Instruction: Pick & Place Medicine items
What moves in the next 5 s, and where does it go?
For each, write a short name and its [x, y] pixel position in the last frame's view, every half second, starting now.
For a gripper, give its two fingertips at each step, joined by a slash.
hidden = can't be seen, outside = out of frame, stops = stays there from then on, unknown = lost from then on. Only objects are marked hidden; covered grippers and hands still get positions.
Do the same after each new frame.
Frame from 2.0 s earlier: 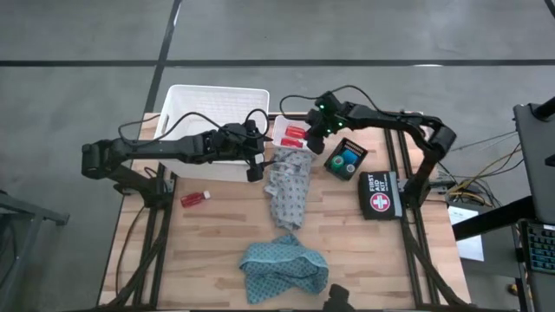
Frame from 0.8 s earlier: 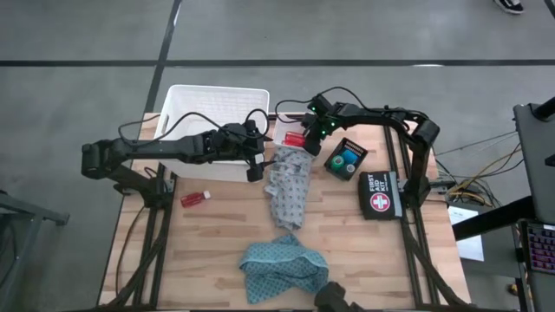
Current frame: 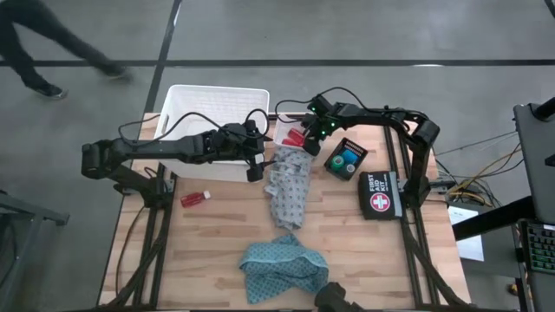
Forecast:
robot's left gripper: [272, 141]/[275, 161] [272, 141]/[275, 161] [272, 141]/[275, 161] [272, 141]/[275, 161] [272, 141]/[275, 161] [272, 141]/[275, 161] [272, 141]/[275, 161] [272, 141]/[275, 161] [273, 141]/[276, 161] [262, 137]/[267, 159] [233, 171]/[244, 190]
robot's right gripper: [302, 148]/[306, 138] [302, 147]/[306, 137] [300, 141]/[305, 131] [297, 138]/[301, 126] [313, 152]/[315, 139] [326, 158]/[327, 145] stops

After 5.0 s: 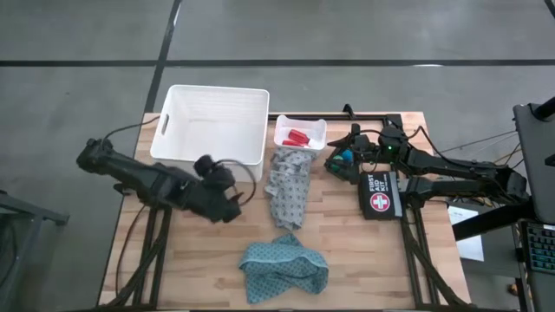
red bottle with white cap: hidden hidden hidden [195, 198] [195, 199] [198, 204] [207, 206] [219, 206] [236, 200] [259, 184] [274, 177]
robot's left gripper: [233, 171]/[244, 190] [208, 189]/[223, 203] [199, 187]/[213, 196] [200, 188]/[211, 198] [200, 191]/[209, 200] [203, 194]/[210, 200] [209, 197]/[214, 201] [220, 204]/[224, 208] [245, 196]/[248, 202] [267, 181]/[269, 188] [280, 171]/[281, 178]

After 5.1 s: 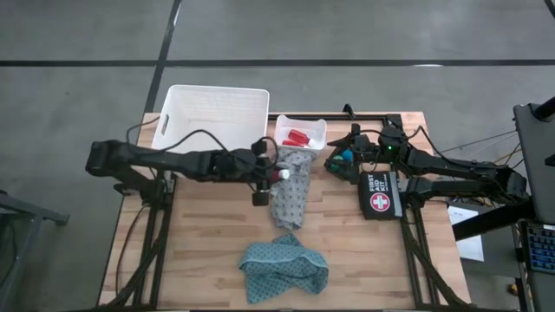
red bottle with white cap: [277, 176] [291, 172] [298, 171] [306, 169] [309, 164] [312, 161] [313, 159] [312, 151] [312, 141] [315, 133] [314, 130]
robot's left gripper: [284, 170]/[284, 177] [298, 168]/[299, 175] [303, 170]/[305, 177] [311, 164]/[313, 171] [317, 155]/[319, 163] [321, 159]/[322, 167] [321, 156]/[322, 164] [318, 144]/[320, 152] [320, 135]/[324, 142] [320, 126]/[325, 132] [320, 124]/[324, 131]
robot's right gripper: [326, 159]/[327, 145] [325, 160]/[326, 146] [325, 160]/[326, 146] [325, 160]/[326, 146] [325, 160]/[326, 146] [325, 160]/[326, 146] [325, 157]/[326, 144] [324, 172]/[323, 158] [323, 160]/[325, 146] [324, 149]/[328, 136] [318, 148]/[323, 134]

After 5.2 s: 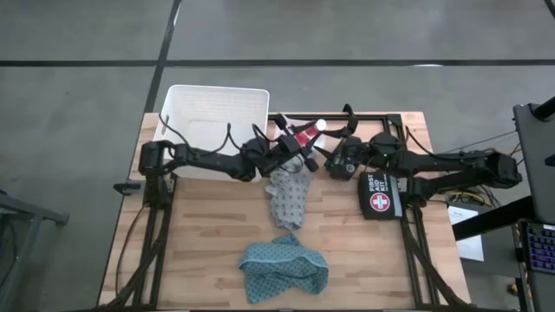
red bottle with white cap: [314, 129] [315, 134] [318, 138] [319, 138] [319, 138] [320, 137] [322, 134] [323, 133] [324, 131] [326, 127] [324, 127]
robot's left gripper: [319, 124]/[324, 130] [320, 126]/[325, 133] [325, 132]/[328, 139] [325, 133]/[328, 140] [325, 133]/[329, 140] [324, 131]/[330, 144] [322, 128]/[331, 147] [296, 112]/[309, 131] [262, 137]/[271, 156] [240, 145]/[247, 164] [239, 150]/[244, 170]
robot's right gripper: [313, 146]/[318, 133] [312, 138]/[318, 125] [311, 139]/[317, 126] [312, 137]/[317, 127] [312, 137]/[317, 127] [312, 138]/[317, 128] [312, 138]/[317, 128] [314, 136]/[320, 126] [315, 136]/[321, 127] [319, 127]/[325, 119] [315, 132]/[320, 123]

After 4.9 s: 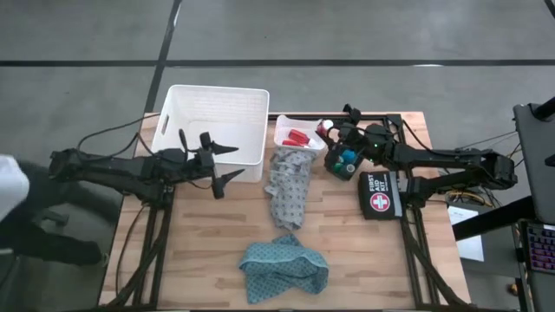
red bottle with white cap: [324, 127] [324, 127] [323, 128] [323, 129] [316, 119] [308, 122] [306, 128] [307, 132] stops
robot's right gripper: [315, 131]/[321, 122] [315, 132]/[321, 123] [314, 133]/[319, 124] [315, 135]/[319, 126] [311, 125]/[317, 118] [302, 131]/[307, 124] [307, 137]/[311, 130] [307, 142]/[312, 135] [307, 143]/[312, 136] [305, 142]/[311, 134] [299, 138]/[303, 129]

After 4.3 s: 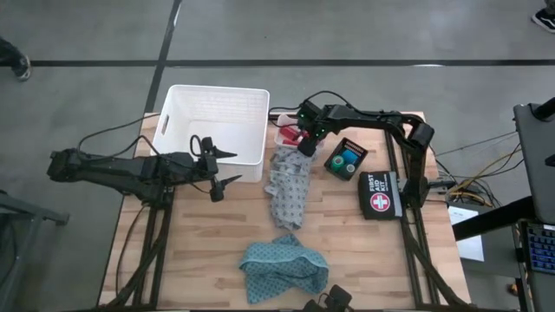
robot's right gripper: [306, 143]/[312, 134] [302, 136]/[308, 127] [296, 146]/[299, 134] [323, 161]/[327, 146] [340, 171]/[342, 154] [339, 175]/[341, 157] [327, 181]/[326, 163] [311, 182]/[306, 166] [310, 188]/[302, 176] [311, 193]/[302, 183] [303, 191]/[295, 183]

